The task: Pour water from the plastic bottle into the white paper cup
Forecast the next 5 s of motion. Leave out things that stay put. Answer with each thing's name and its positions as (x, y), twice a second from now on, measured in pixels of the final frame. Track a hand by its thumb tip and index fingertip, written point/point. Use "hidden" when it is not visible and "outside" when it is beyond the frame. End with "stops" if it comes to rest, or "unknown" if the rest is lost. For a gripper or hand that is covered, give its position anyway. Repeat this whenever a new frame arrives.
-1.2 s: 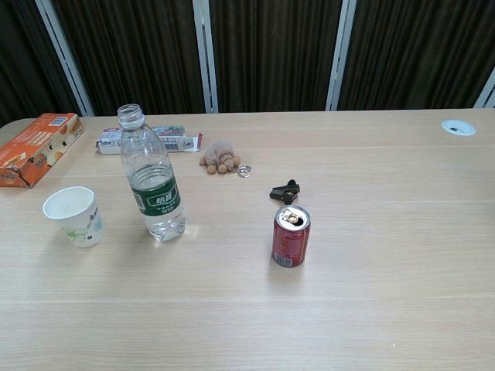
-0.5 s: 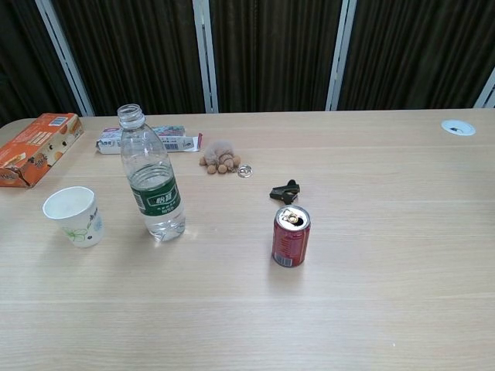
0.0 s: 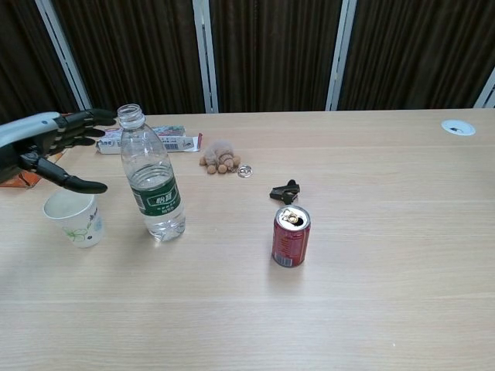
clear plastic water bottle with green label: (152, 178) (152, 178) (155, 178) (159, 171) (139, 131) (58, 91) (1, 147) (0, 158) (0, 159) (2, 161) (4, 161)
left five-fingered robot hand: (106, 188)/(117, 115) (151, 203)/(162, 135) (176, 205)/(184, 141) (183, 182)/(193, 172) (165, 140)/(172, 142) (83, 106)/(92, 107) (17, 173)/(23, 166) (8, 185)/(20, 167) (7, 186)/(25, 153) (14, 185)/(36, 150) (17, 184)/(40, 151)

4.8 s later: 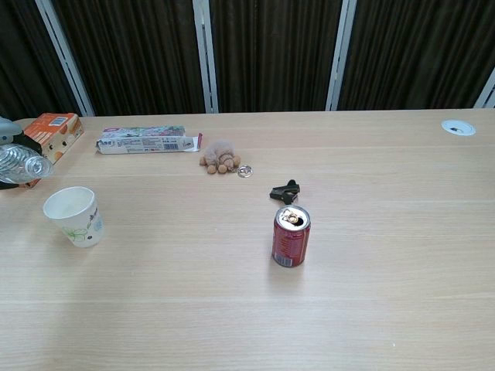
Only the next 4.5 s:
clear plastic water bottle with green label: (5, 162) (3, 159) (1, 156) (1, 152) (8, 136) (46, 104) (130, 103) (172, 157) (173, 187) (176, 191)
left five-fingered robot hand: (18, 185)/(41, 152) (16, 182)/(40, 149) (10, 178)/(35, 146) (10, 173)/(34, 140) (24, 159)/(40, 131) (71, 120)/(79, 118) (155, 113)/(163, 117) (197, 167)/(204, 166) (199, 198)/(205, 177) (191, 201)/(195, 134)

